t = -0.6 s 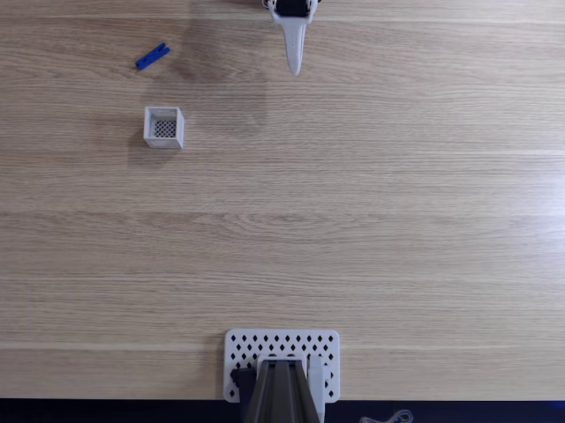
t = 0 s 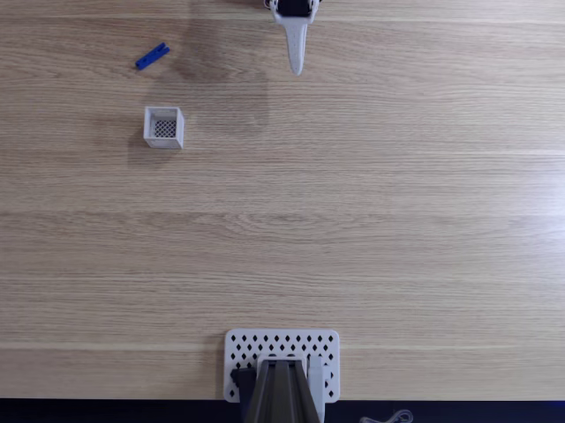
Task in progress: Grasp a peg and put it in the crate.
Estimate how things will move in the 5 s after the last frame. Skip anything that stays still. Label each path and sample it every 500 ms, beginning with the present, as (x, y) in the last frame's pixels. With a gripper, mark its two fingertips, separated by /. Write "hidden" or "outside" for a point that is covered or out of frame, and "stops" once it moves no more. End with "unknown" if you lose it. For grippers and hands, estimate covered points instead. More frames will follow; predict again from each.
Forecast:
gripper: (302, 65)/(302, 65) (301, 64)/(301, 64) (225, 89)/(225, 89) (163, 68)/(163, 68) (142, 46)/(142, 46) (145, 51)/(148, 56) (144, 55)/(153, 66) (147, 48)/(156, 60) (153, 47)/(162, 58) (154, 46)/(163, 58) (154, 45)/(157, 49)

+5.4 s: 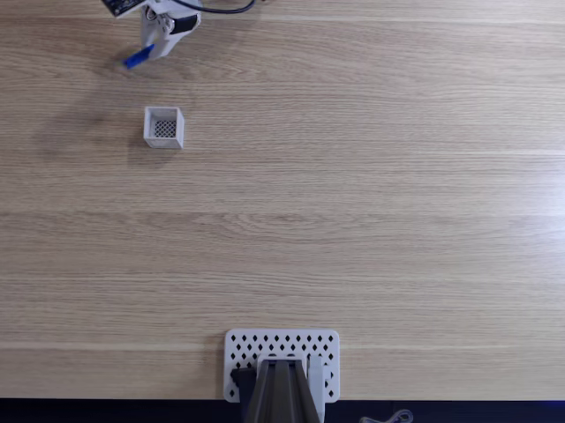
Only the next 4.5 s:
blue clothes peg: (141, 56) (133, 68) (154, 89) (159, 106) (160, 123) (161, 126) stops
gripper: (145, 53)/(148, 56) (152, 69)/(155, 71) (171, 88)/(174, 90) (165, 108)/(168, 110) (168, 113)/(181, 121) (165, 108)/(166, 108) (182, 88)/(182, 88) (281, 74)/(281, 74) (293, 62)/(293, 62) (293, 65)/(293, 65)

